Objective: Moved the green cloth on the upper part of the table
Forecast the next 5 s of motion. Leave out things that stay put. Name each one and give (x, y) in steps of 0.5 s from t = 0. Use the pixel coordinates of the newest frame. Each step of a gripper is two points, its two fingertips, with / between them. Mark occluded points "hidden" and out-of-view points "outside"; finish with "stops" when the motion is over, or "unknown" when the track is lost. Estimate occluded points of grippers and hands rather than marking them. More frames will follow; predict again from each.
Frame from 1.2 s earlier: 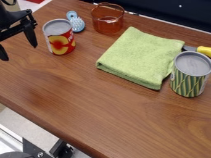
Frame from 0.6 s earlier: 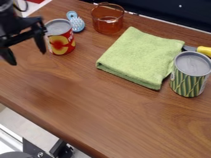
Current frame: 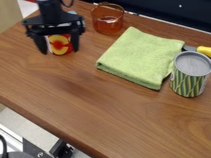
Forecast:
green cloth: (141, 57) (141, 57) (141, 57) (141, 57) (141, 57) (141, 57) (136, 62) (127, 68) (111, 77) (100, 86) (94, 91)
black robot gripper: (45, 54)/(76, 51) (70, 43)/(97, 43) (103, 39)/(113, 40) (113, 47)/(120, 48) (122, 54)/(127, 55) (129, 61)/(132, 61) (122, 67)/(125, 68) (113, 75)/(116, 75) (96, 84)/(99, 84) (84, 94)/(87, 95) (78, 100)/(81, 100)

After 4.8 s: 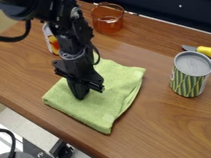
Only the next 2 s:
black robot gripper: (79, 99)/(82, 100) (76, 97)/(79, 98) (77, 79)/(81, 80) (79, 59)/(86, 58) (81, 38)/(91, 36)

